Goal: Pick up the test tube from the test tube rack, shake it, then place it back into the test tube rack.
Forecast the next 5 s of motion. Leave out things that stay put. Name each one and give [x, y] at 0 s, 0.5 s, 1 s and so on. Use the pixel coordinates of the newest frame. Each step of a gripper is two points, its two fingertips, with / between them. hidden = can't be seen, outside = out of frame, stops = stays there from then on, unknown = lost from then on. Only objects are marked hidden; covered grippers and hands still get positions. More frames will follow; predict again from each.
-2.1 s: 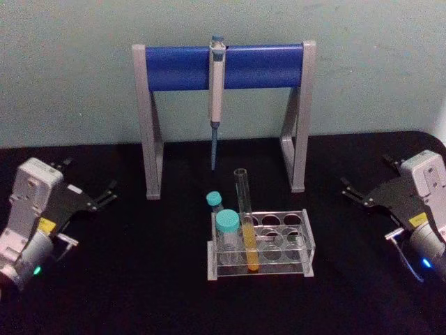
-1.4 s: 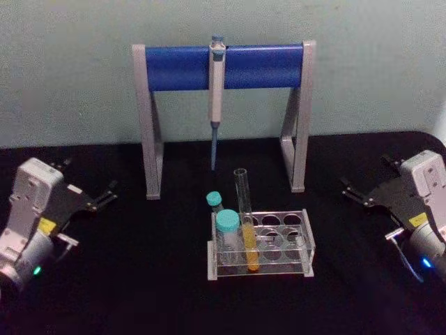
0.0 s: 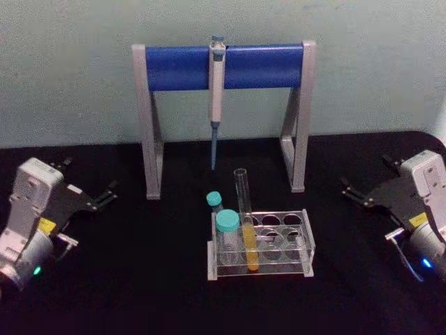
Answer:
robot's right gripper: [346, 179]/[386, 157] [346, 179]/[386, 157] [342, 182]/[382, 160] [322, 197]/[359, 173] [275, 213]/[306, 184] [246, 214]/[273, 184] [234, 207]/[260, 179] [229, 206]/[254, 177] [228, 206]/[254, 177] [232, 200]/[250, 180] [239, 194]/[245, 187]

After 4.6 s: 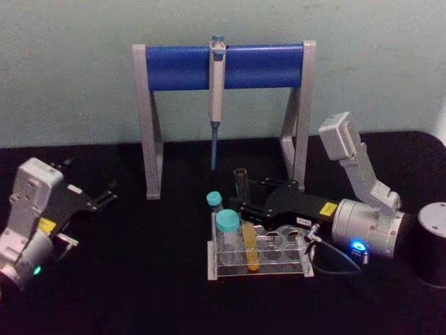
glass test tube with orange liquid: [247, 220] [248, 219] [249, 214] [250, 212] [253, 199] [259, 165] [266, 143] [272, 152] [276, 172] [281, 156] [284, 149]
robot's right gripper: [234, 198]/[248, 182] [239, 194]/[245, 187] [240, 191]/[246, 184] [241, 191]/[248, 183] [247, 181]/[254, 173] [257, 136]/[264, 129] [260, 118]/[267, 112] [284, 121]/[292, 114] [263, 147]/[271, 140] [259, 123]/[267, 116] [285, 127]/[293, 120]

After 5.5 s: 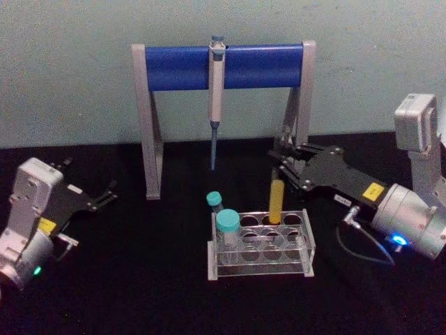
glass test tube with orange liquid: [279, 175] [261, 154] [267, 152] [278, 155] [289, 158] [271, 168] [267, 151] [274, 144] [276, 147] [276, 163] [265, 184]
robot's right gripper: [270, 152]/[278, 144] [254, 130]/[262, 123] [260, 124]/[268, 117] [264, 123]/[272, 117] [284, 140]/[293, 133] [262, 152]/[270, 144] [267, 121]/[275, 114] [273, 121]/[281, 115] [273, 123]/[282, 117] [273, 140]/[282, 133] [261, 164]/[269, 156]

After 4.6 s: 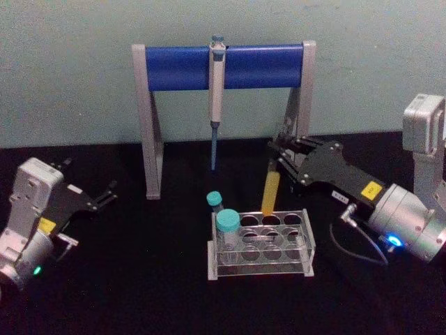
glass test tube with orange liquid: [275, 167] [263, 188] [261, 194] [259, 200] [256, 209] [256, 217] [254, 222] [254, 225] [253, 223] [251, 219] [251, 219]
robot's right gripper: [272, 146]/[280, 138] [260, 166]/[267, 158] [258, 171]/[266, 164] [257, 174]/[264, 167] [253, 187]/[260, 180] [251, 196]/[259, 188] [250, 202]/[257, 195] [249, 205]/[257, 198] [246, 207]/[258, 196] [239, 214]/[264, 189] [237, 217]/[267, 187]

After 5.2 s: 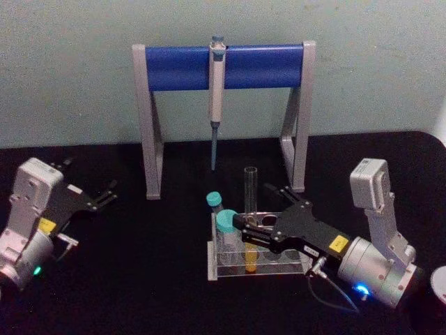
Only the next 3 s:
robot's right gripper: [237, 215]/[268, 185] [259, 156]/[297, 125] [335, 147]/[383, 131] [337, 191]/[380, 179] [329, 212]/[371, 200] stops

